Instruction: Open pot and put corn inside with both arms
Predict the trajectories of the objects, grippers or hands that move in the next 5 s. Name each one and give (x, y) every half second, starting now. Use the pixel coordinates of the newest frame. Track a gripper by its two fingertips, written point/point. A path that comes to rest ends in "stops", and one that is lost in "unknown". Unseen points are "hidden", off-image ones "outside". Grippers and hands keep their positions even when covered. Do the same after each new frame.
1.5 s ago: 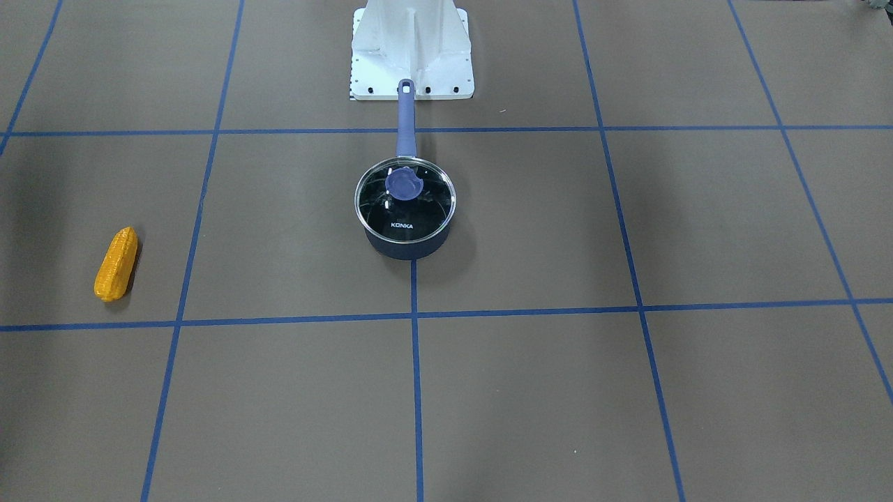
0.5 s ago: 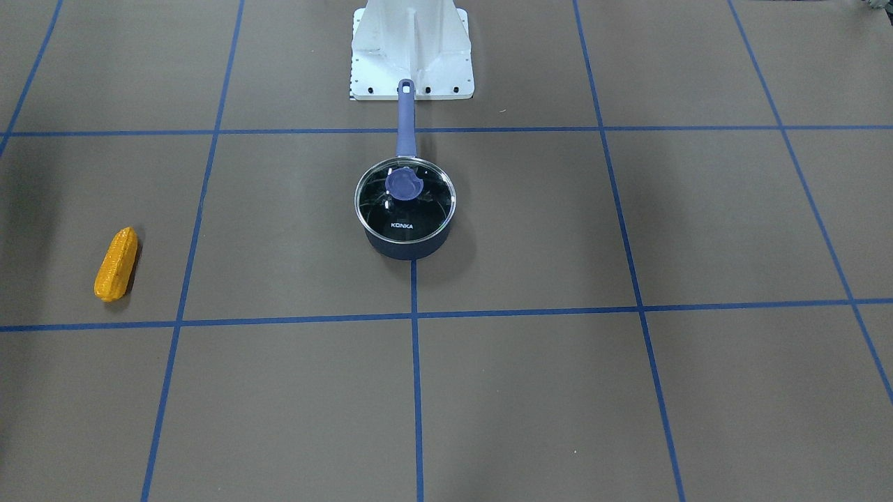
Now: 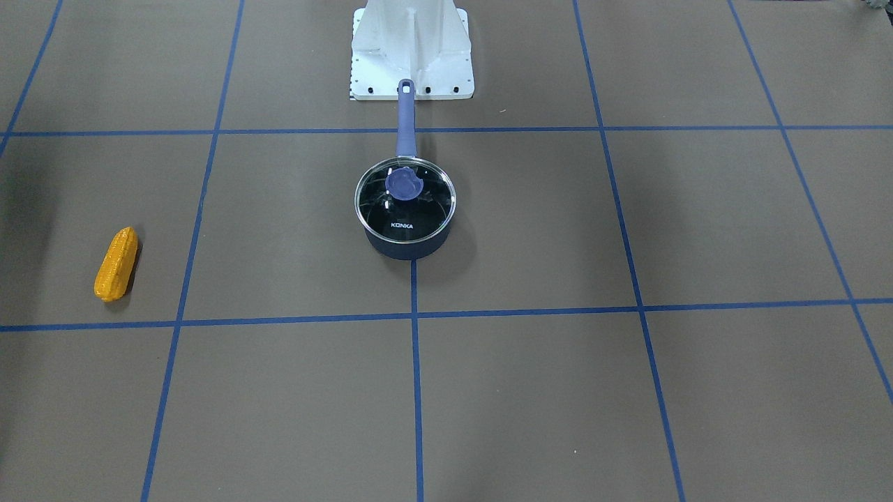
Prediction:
robot's left gripper: outside outside (777, 222)/(718, 216) (588, 186)/(531, 186) (483, 155)/(427, 158) (440, 156)/(387, 161) (430, 175)/(378, 181) (432, 197)/(381, 203) (434, 201)/(383, 207) (430, 201)/(386, 207) (425, 199)/(388, 204)
robot's right gripper: outside outside (75, 314)/(16, 327) (99, 298)/(43, 310) (126, 263)/(73, 274) (147, 256)/(95, 266) (151, 257)/(99, 266) (153, 257)/(101, 267) (160, 263)/(111, 272) (162, 266)/(118, 276) (161, 266)/(122, 275)

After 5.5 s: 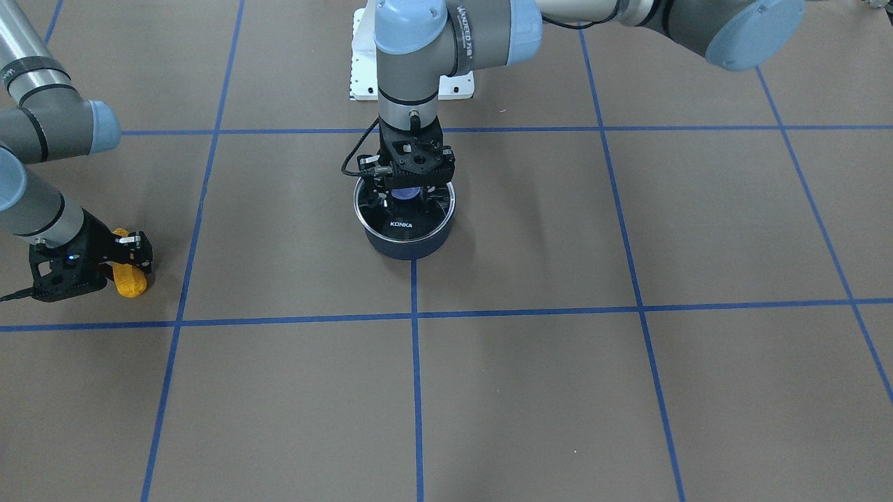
yellow corn cob: (126, 262) (126, 262) (127, 263) (125, 267) (121, 272) (116, 278) stops
robot's left gripper: (423, 201)/(391, 204) (421, 202)/(394, 205) (425, 200)/(390, 204) (434, 197)/(388, 202) (434, 196)/(392, 201) (428, 192)/(393, 196) (426, 192)/(396, 195) (425, 183)/(394, 186) (425, 172)/(401, 174) (435, 170)/(396, 173) (437, 164)/(387, 166)
robot's right gripper: (158, 265)/(129, 272) (154, 267)/(134, 272) (153, 267)/(133, 272) (151, 272)/(131, 276) (147, 283)/(126, 286) (140, 287)/(119, 290) stops

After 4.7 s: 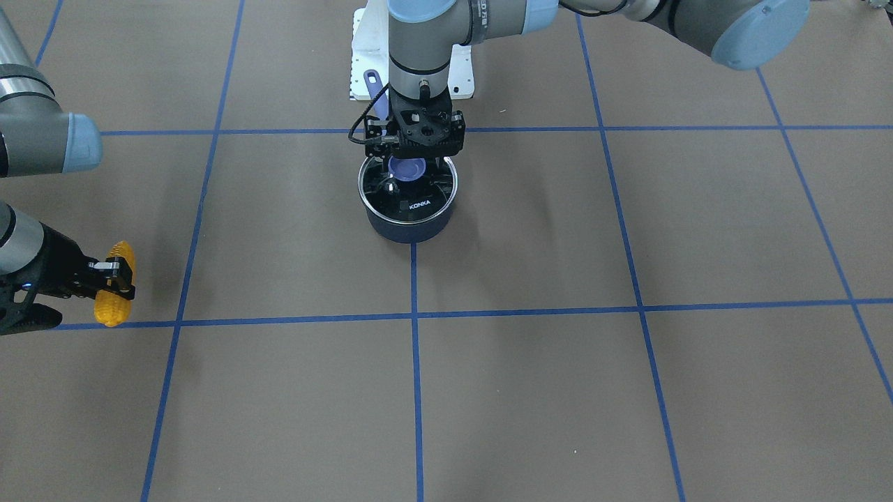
yellow corn cob: (116, 284) (116, 284) (116, 284) (117, 284) (117, 284) (117, 284) (118, 285) (121, 286) (133, 286) (201, 275) (269, 264)
glass lid with blue knob: (407, 183) (407, 183) (407, 183) (407, 183) (407, 183) (409, 183) (413, 183) (421, 182) (442, 183) (530, 200) (618, 217)
robot's left gripper: (438, 166)/(389, 169) (437, 164)/(387, 165) (434, 166)/(388, 168) (428, 169)/(392, 170) (430, 169)/(390, 169) (432, 171)/(391, 171) (430, 174)/(394, 174) (429, 169)/(392, 168) (472, 167)/(433, 164) (575, 179)/(535, 173) (664, 208)/(625, 200)
robot's right gripper: (142, 291)/(120, 294) (142, 291)/(120, 294) (142, 291)/(121, 294) (142, 291)/(121, 294) (142, 291)/(121, 294) (143, 291)/(121, 294) (142, 291)/(121, 294) (144, 292)/(122, 295) (159, 297)/(137, 299) (217, 293)/(195, 294) (286, 281)/(265, 280)

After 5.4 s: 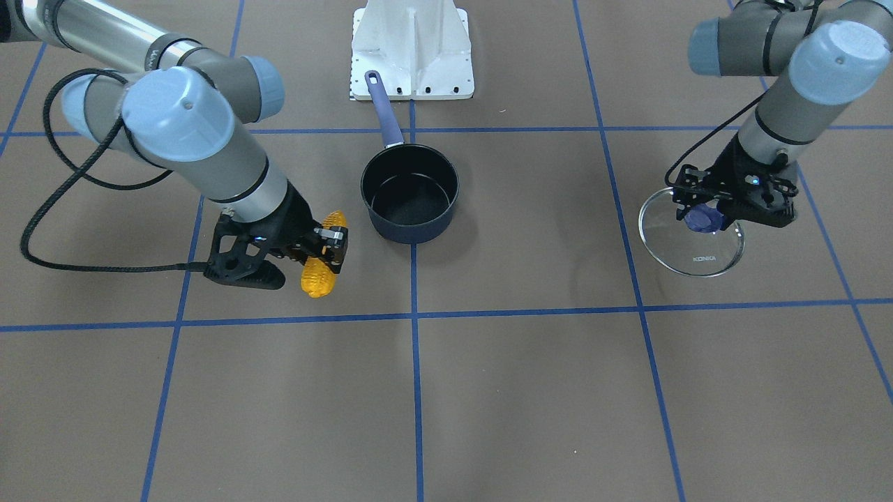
yellow corn cob: (325, 255) (360, 225) (394, 195) (417, 175) (412, 177) (409, 178) (410, 184) (413, 199) stops
glass lid with blue knob: (691, 231) (708, 235) (726, 239) (738, 242) stops
robot's left gripper: (721, 227)/(682, 217) (753, 252)/(718, 241) (767, 242)/(733, 232) (770, 238)/(737, 228) (769, 240)/(735, 229) (775, 241)/(729, 226) (774, 240)/(727, 225) (788, 237)/(742, 221) (831, 233)/(785, 214) outside/(863, 214) outside
robot's right gripper: (350, 263)/(329, 261) (399, 217)/(377, 215) (429, 186)/(408, 185) (428, 185)/(408, 184) (426, 187)/(405, 186) (418, 188)/(398, 186) (431, 184)/(386, 183) (380, 214)/(325, 218) (221, 270)/(156, 283) (56, 286)/outside outside

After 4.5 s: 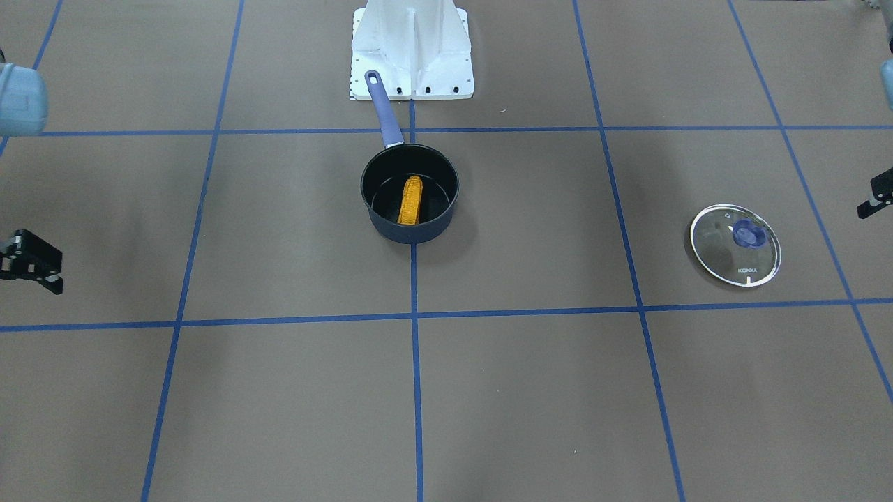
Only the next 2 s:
robot's left gripper: outside/(857, 214) outside outside outside outside
robot's right gripper: (66, 287)/outside outside outside outside outside

